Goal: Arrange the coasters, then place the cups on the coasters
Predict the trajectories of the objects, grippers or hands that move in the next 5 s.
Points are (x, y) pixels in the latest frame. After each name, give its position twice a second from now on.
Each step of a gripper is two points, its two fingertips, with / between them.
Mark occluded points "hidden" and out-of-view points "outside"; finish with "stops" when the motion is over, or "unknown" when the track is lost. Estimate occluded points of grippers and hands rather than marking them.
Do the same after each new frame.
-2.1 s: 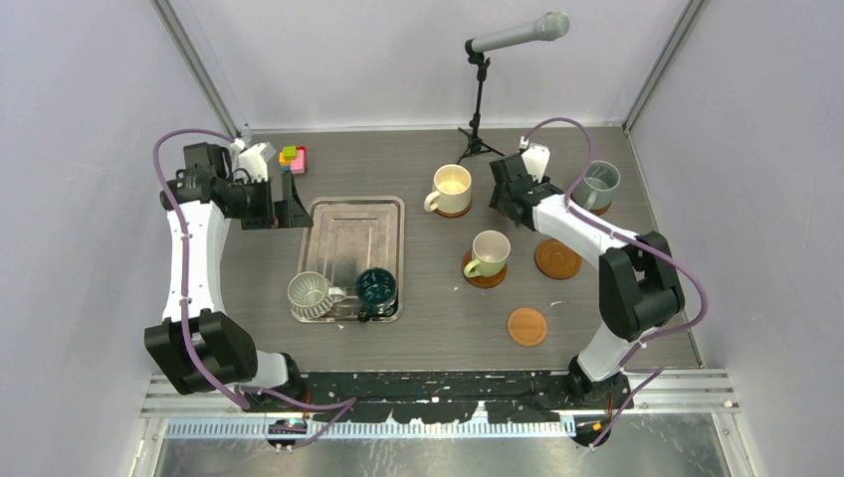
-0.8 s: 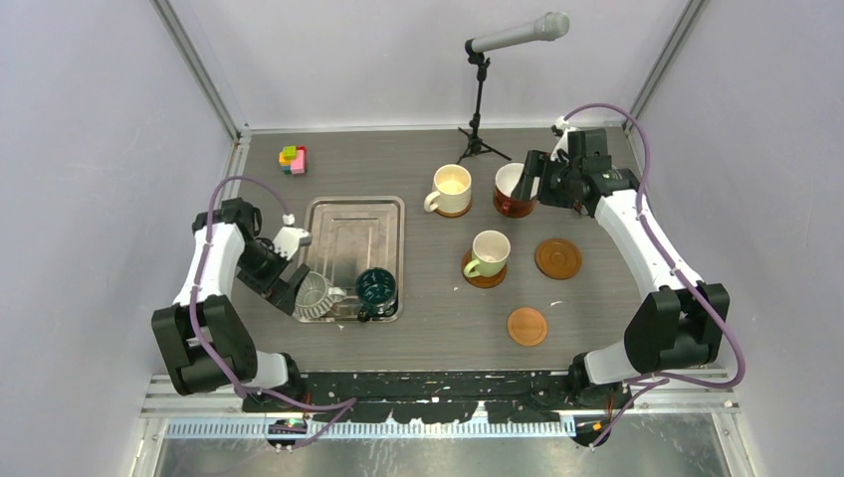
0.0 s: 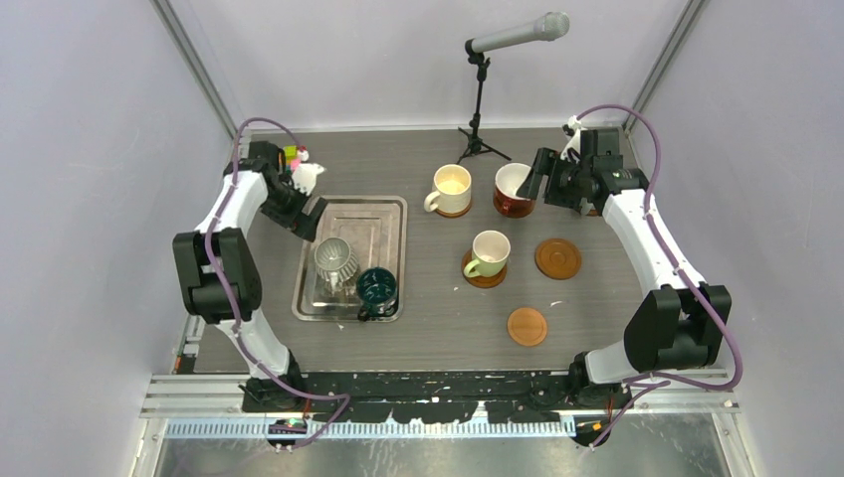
ribbed grey cup: (335, 262) (336, 264) (337, 269) (337, 256) (334, 237) (342, 214) (399, 154) (475, 158) hidden hidden hidden
robot's left gripper: (288, 223)/(314, 239) (303, 254)/(333, 259) (319, 274)/(348, 279) (315, 263)/(338, 267) (318, 253)/(330, 255) (318, 229)/(323, 230) (372, 173)/(378, 176) (478, 188)/(484, 193) (540, 243)/(546, 248) (545, 252)/(550, 256) (545, 261)/(550, 265)
robot's right gripper: (519, 193)/(545, 200) (529, 195)/(553, 203) (576, 182)/(599, 197) (588, 178)/(610, 193) (588, 184)/(610, 201) (588, 196)/(609, 213) (594, 196)/(614, 216) (610, 204)/(630, 227) (623, 207)/(644, 231) (633, 205)/(654, 231) (633, 206)/(654, 232)

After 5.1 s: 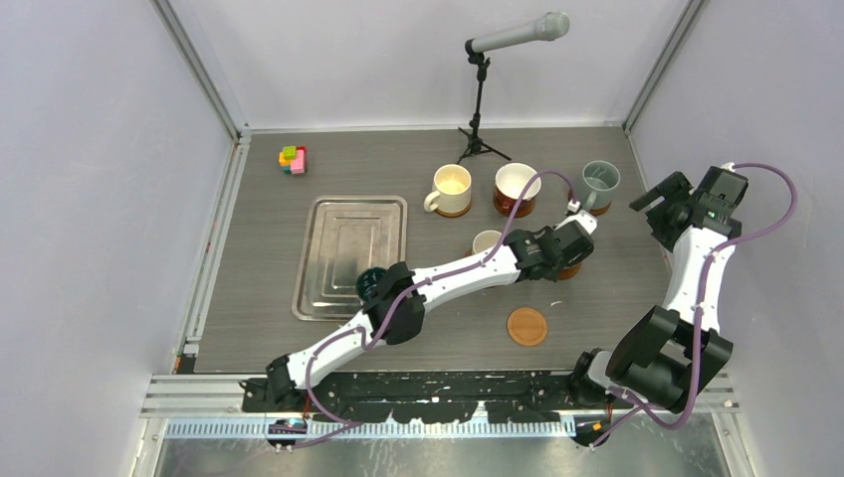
robot's left gripper: (546, 261)/(551, 265) (546, 263)/(552, 267) (549, 261)/(557, 267) (550, 262)/(556, 266) (545, 263)/(551, 266) (546, 265)/(552, 269) (545, 265)/(559, 274) (552, 268)/(565, 278) (532, 249)/(554, 267) (409, 202)/(443, 218) (335, 272)/(361, 293)

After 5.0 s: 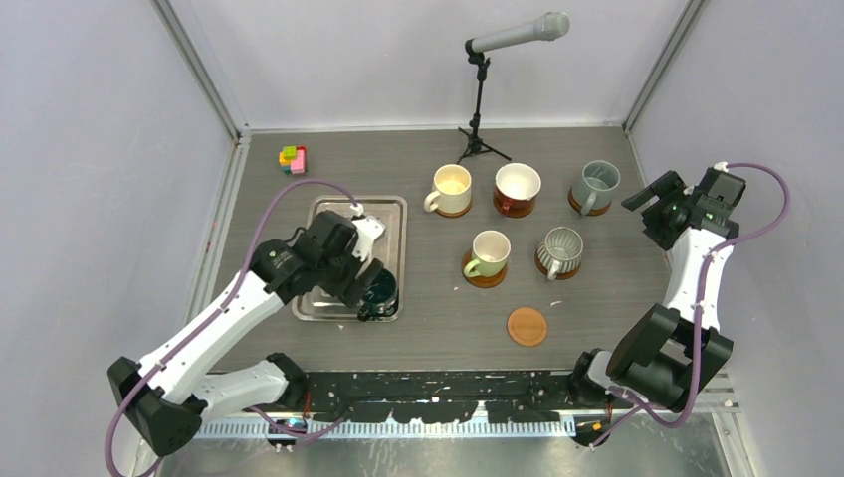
dark teal mug: (376, 290) (376, 290) (377, 290) (379, 278) (383, 259) (406, 220) (474, 228) hidden hidden hidden hidden
metal tray: (351, 258) (351, 258) (351, 258) (353, 251) (356, 239) stops
robot's left gripper: (335, 272)/(362, 293) (343, 288)/(368, 305) (354, 298)/(376, 309) (362, 278)/(381, 286) (369, 273)/(377, 276) (381, 247)/(386, 249) (464, 244)/(470, 247) (500, 304)/(505, 308) (509, 326)/(514, 330) (516, 335)/(521, 339) (516, 337)/(521, 341)

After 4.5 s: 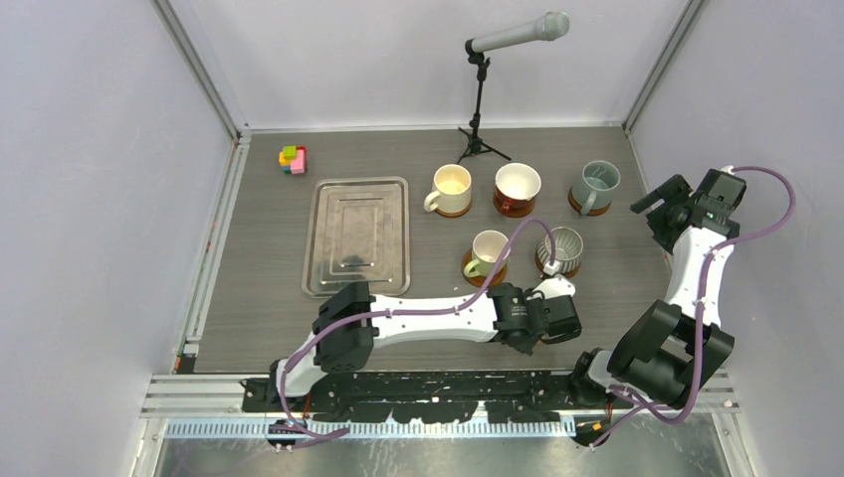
robot's left gripper: (516, 335)/(521, 339) (516, 337)/(521, 341) (513, 340)/(518, 344) (503, 338)/(524, 353) (506, 330)/(531, 349) (498, 293)/(532, 323) (438, 194)/(473, 211) (338, 186)/(372, 188) (311, 224)/(343, 239) (328, 254)/(350, 281) (332, 264)/(349, 294)
robot's right gripper: (634, 209)/(655, 235) (633, 210)/(654, 236) (634, 211)/(655, 237) (635, 211)/(656, 238) (634, 211)/(655, 237) (627, 210)/(647, 235) (613, 205)/(632, 227) (589, 204)/(612, 221) (575, 208)/(601, 220) stops

